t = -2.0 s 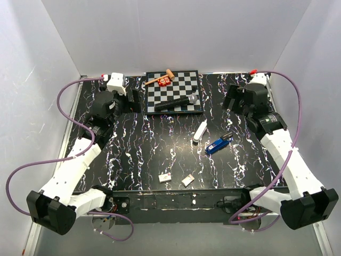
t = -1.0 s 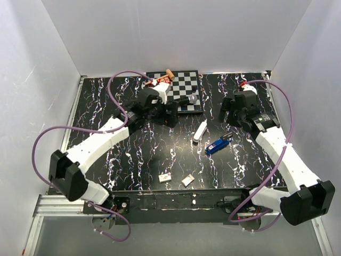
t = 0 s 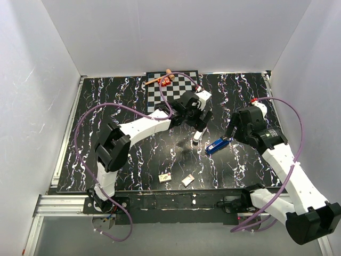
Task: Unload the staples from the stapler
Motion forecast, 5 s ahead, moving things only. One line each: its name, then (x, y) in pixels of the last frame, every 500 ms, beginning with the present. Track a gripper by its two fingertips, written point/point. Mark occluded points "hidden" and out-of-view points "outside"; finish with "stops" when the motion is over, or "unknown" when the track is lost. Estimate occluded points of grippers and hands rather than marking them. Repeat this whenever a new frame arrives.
white stapler: (200, 131) (200, 131) (200, 131) (200, 131) (200, 131) (199, 132) (197, 134) (195, 134) (189, 144) (182, 152) (181, 152)
robot's left gripper: (191, 116)/(205, 126) (192, 116)/(207, 125) (195, 117)/(210, 126) (195, 122)/(207, 130) (197, 124)/(205, 129) (199, 127)/(204, 130) (197, 131)/(201, 134) (200, 130)/(203, 134) (194, 140)/(196, 145) (191, 149)/(190, 155) (190, 150)/(189, 156)
robot's right gripper: (229, 133)/(248, 139) (232, 136)/(251, 142) (230, 138)/(249, 144) (230, 138)/(248, 144) (229, 139)/(248, 145) (229, 139)/(247, 145) (228, 140)/(245, 144) (219, 137)/(234, 137) (206, 140)/(216, 135) (198, 151)/(202, 142) (191, 152)/(194, 144)

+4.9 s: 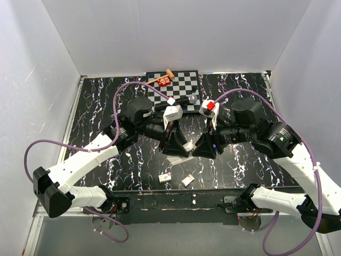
white stapler: (181, 152) (181, 151) (181, 150) (178, 150) (177, 149) (176, 149) (174, 149) (173, 148) (169, 142) (172, 134) (170, 129)
robot's left gripper: (190, 150)/(189, 155) (190, 149)/(189, 154) (191, 148)/(189, 153) (190, 148)/(188, 153) (188, 145)/(187, 151) (186, 145)/(186, 150) (185, 145)/(185, 150) (184, 146)/(183, 151) (179, 132)/(179, 138) (178, 123)/(179, 128) (173, 118)/(176, 123)
robot's right gripper: (192, 153)/(195, 145) (190, 151)/(192, 145) (189, 151)/(191, 147) (189, 151)/(189, 151) (187, 150)/(187, 150) (186, 150)/(186, 150) (185, 151)/(185, 151) (183, 152)/(183, 152) (185, 170)/(185, 170) (189, 177)/(189, 177) (190, 160)/(190, 160)

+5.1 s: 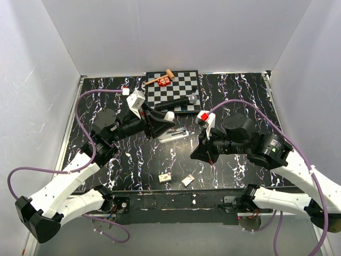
white stapler: (170, 129) (167, 129) (165, 129) (164, 130) (163, 130) (162, 130) (162, 132) (158, 133) (155, 134) (155, 133) (153, 129)
small strip of staples: hidden hidden hidden hidden hidden hidden hidden hidden (161, 160) (154, 172) (154, 172)
robot's left gripper: (172, 117)/(175, 122) (167, 117)/(171, 120) (165, 120)/(170, 123) (163, 120)/(168, 122) (162, 120)/(167, 121) (162, 120)/(166, 120) (162, 120)/(166, 121) (161, 120)/(166, 120) (159, 118)/(164, 118) (158, 117)/(162, 117) (156, 114)/(161, 114)
robot's right gripper: (190, 156)/(190, 156) (189, 136)/(189, 136) (189, 121)/(189, 121) (177, 122)/(177, 122) (170, 127)/(170, 127) (166, 127)/(166, 127) (165, 134)/(165, 134) (158, 138)/(158, 138) stops

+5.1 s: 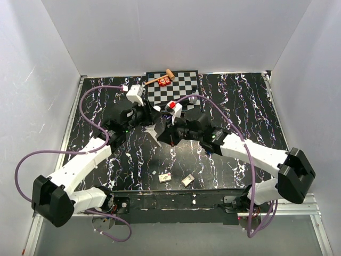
white stapler: (153, 128) (148, 126) (146, 125) (145, 127) (146, 128) (151, 133) (153, 141) (154, 145) (155, 149) (160, 154) (160, 147)
robot's left gripper: (156, 113)/(161, 113) (150, 110)/(155, 110) (148, 109)/(153, 109) (149, 113)/(153, 114) (148, 117)/(152, 118) (155, 124)/(158, 126) (161, 133)/(162, 138) (161, 138)/(161, 144) (165, 141)/(164, 148) (170, 150)/(168, 156) (170, 142)/(171, 148)
robot's right gripper: (158, 138)/(158, 138) (166, 139)/(166, 139) (158, 160)/(158, 160) (151, 151)/(151, 151) (159, 143)/(159, 143) (173, 140)/(173, 140) (171, 152)/(171, 152) (162, 150)/(162, 150) (161, 149)/(161, 149) (166, 157)/(166, 157) (173, 151)/(173, 151)

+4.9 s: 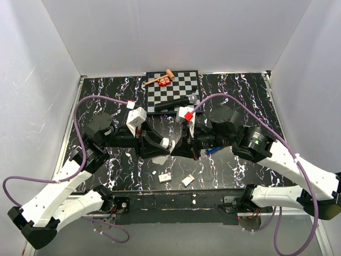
white stapler: (162, 151) (155, 133) (145, 121) (142, 127) (144, 133) (144, 136) stops
robot's left gripper: (170, 144)/(170, 151) (163, 122)/(167, 126) (144, 115)/(150, 115) (140, 122)/(145, 122) (141, 129)/(146, 129) (141, 132)/(147, 132) (138, 129)/(151, 129) (140, 117)/(158, 119) (167, 119)/(180, 127) (198, 121)/(209, 134) (213, 123)/(224, 136)
robot's right gripper: (170, 152)/(170, 152) (183, 144)/(183, 144) (185, 143)/(185, 143) (183, 147)/(183, 147) (181, 151)/(181, 151) (180, 151)/(180, 151) (182, 152)/(184, 150) (199, 139)/(208, 137) (226, 133)/(238, 137) (236, 141)/(248, 148) (240, 143)/(251, 152)

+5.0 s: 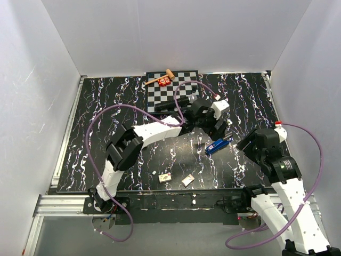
blue stapler: (218, 144) (218, 144) (218, 144) (218, 144) (217, 144) (214, 145) (211, 145) (204, 150) (200, 152) (198, 152) (196, 152)
robot's left gripper: (214, 123)/(225, 136) (222, 128)/(232, 142) (221, 130)/(231, 144) (222, 130)/(230, 142) (223, 137)/(227, 142) (220, 138)/(224, 143) (218, 135)/(219, 137) (212, 140)/(214, 144) (209, 140)/(214, 147) (207, 143)/(210, 148) (204, 144)/(207, 148)
robot's right gripper: (240, 143)/(251, 152) (239, 146)/(251, 155) (239, 146)/(250, 155) (237, 148)/(248, 156) (237, 149)/(247, 156) (238, 149)/(246, 155) (238, 148)/(247, 153) (237, 148)/(245, 154) (235, 149)/(244, 154) stops

